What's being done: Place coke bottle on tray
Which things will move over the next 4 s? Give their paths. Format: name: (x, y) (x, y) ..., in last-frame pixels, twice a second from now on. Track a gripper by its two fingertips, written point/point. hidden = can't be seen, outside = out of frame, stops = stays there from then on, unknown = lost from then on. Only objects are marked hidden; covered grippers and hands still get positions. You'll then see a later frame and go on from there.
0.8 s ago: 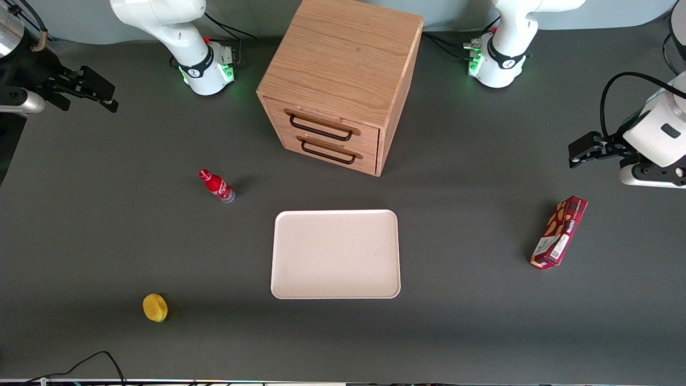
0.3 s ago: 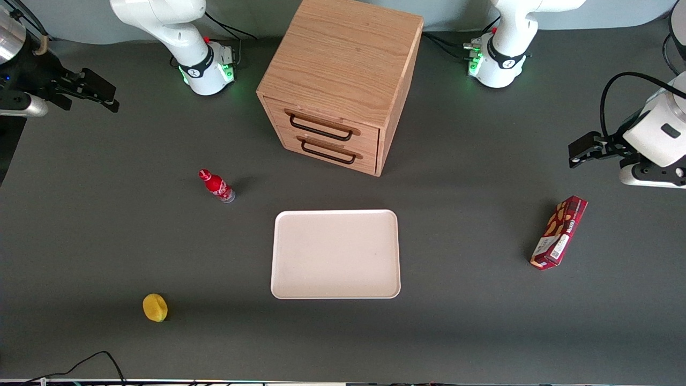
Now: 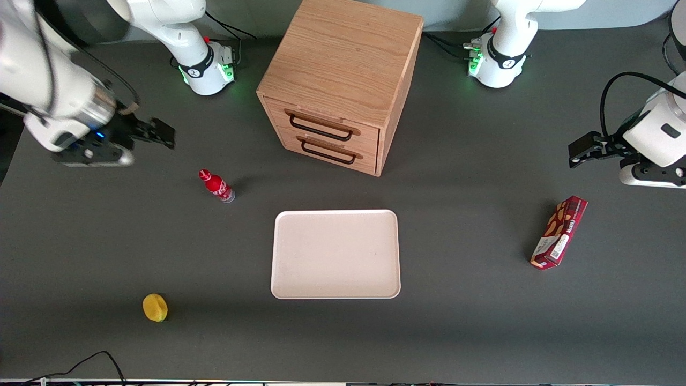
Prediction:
red coke bottle: (218, 187) (218, 187) (218, 187) (221, 186) (203, 182) (221, 197) (279, 265) (282, 272) (282, 272)
gripper: (132, 144)/(170, 144) (185, 181)/(215, 183) (198, 179)/(223, 180) (207, 176)/(217, 176) (184, 168)/(196, 168) (203, 183)/(217, 184) (263, 257)/(274, 261) (268, 263)/(279, 267) (243, 246)/(277, 257)

